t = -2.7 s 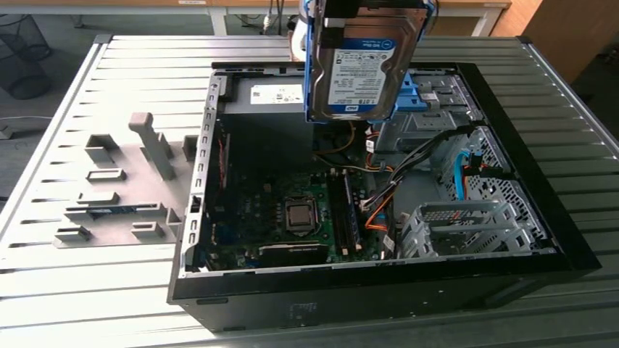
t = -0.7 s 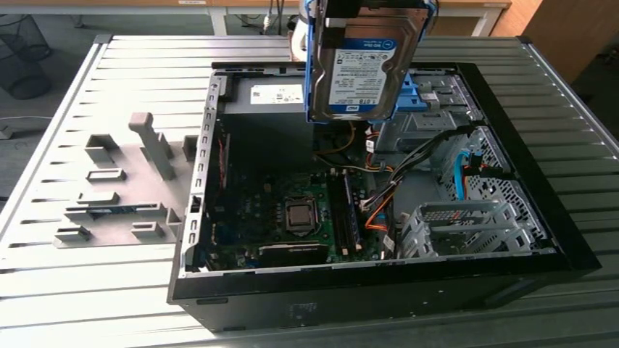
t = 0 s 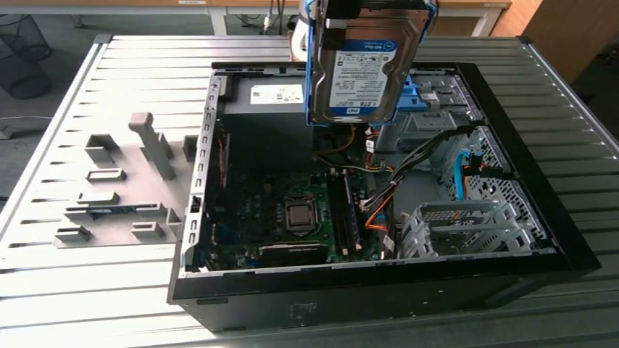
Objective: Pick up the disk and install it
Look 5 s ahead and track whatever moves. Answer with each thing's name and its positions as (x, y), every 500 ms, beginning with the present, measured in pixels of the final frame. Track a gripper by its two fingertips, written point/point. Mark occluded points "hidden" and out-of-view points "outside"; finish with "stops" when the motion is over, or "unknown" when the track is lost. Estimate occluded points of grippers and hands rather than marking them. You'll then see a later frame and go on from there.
hard disk in blue caddy: (364, 61) (365, 63) (366, 65) (366, 66) (366, 66) (367, 67) (370, 68) (372, 71) (373, 75) stops
gripper: (335, 32)/(338, 47) (336, 34)/(339, 49) (336, 36)/(340, 52) (336, 36)/(340, 52) (336, 36)/(340, 52) (337, 37)/(340, 52) (342, 37)/(345, 53) (343, 40)/(346, 57) (344, 45)/(348, 61) stops

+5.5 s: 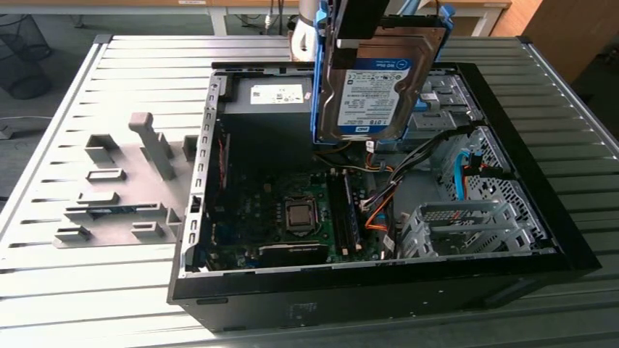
hard disk in blue caddy: (375, 78) (377, 78) (380, 79) (383, 82) (386, 87) (390, 89) (394, 92) (397, 96) (399, 101) (401, 105) (403, 111)
gripper: (345, 48)/(349, 65) (345, 48)/(349, 65) (352, 48)/(356, 65) (353, 51)/(358, 68) (355, 56)/(359, 74) (357, 58)/(362, 76) (364, 58)/(369, 76) (365, 63)/(371, 81) (368, 69)/(373, 88) (369, 73)/(374, 93) (370, 78)/(376, 98)

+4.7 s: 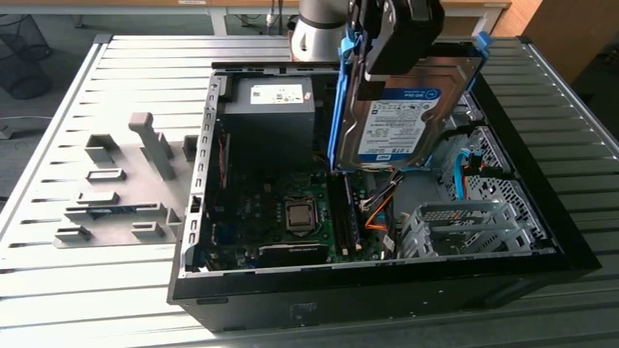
hard disk in blue caddy: (401, 107) (404, 113) (406, 117) (409, 117) (413, 120) (417, 124) (421, 128) (425, 133) (430, 137) (436, 138) (443, 140)
gripper: (369, 75)/(375, 94) (371, 80)/(377, 100) (372, 83)/(378, 104) (374, 84)/(380, 104) (384, 84)/(391, 105) (386, 88)/(393, 109) (389, 96)/(396, 118) (392, 101)/(400, 123) (398, 102)/(405, 125) (406, 104)/(414, 126) (412, 106)/(420, 129)

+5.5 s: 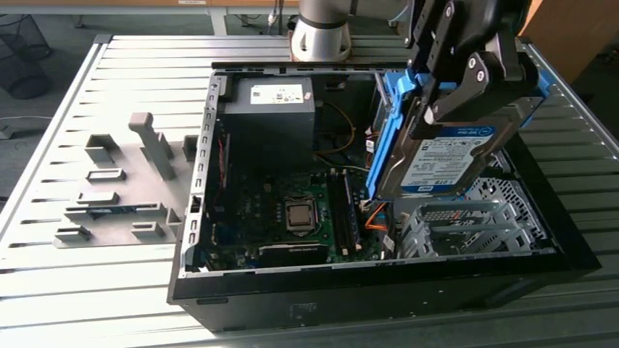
hard disk in blue caddy: (450, 141) (453, 148) (460, 151) (470, 153) (481, 155) (488, 156) (493, 156) (499, 157) (501, 159) stops
gripper: (418, 108)/(427, 130) (420, 114)/(429, 136) (426, 118)/(435, 141) (441, 120)/(451, 143) (453, 122)/(463, 145) (456, 122)/(467, 145) (463, 123)/(474, 145) (471, 124)/(482, 146) (471, 126)/(482, 149) (474, 129)/(485, 151) (476, 130)/(487, 152)

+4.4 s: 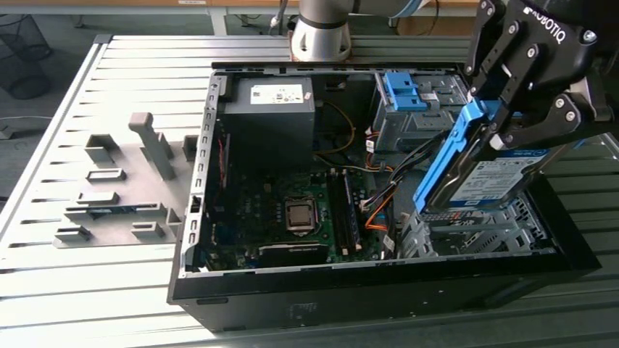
hard disk in blue caddy: (503, 161) (505, 162) (507, 163) (508, 164) (510, 166) (511, 168) (511, 170) (510, 172) (507, 174) (499, 183) (482, 202)
gripper: (473, 128)/(484, 151) (476, 130)/(487, 152) (478, 130)/(490, 152) (480, 132)/(491, 154) (481, 134)/(492, 156) (482, 136)/(493, 157) (482, 138)/(493, 160) (481, 140)/(492, 162) (479, 142)/(491, 164) stops

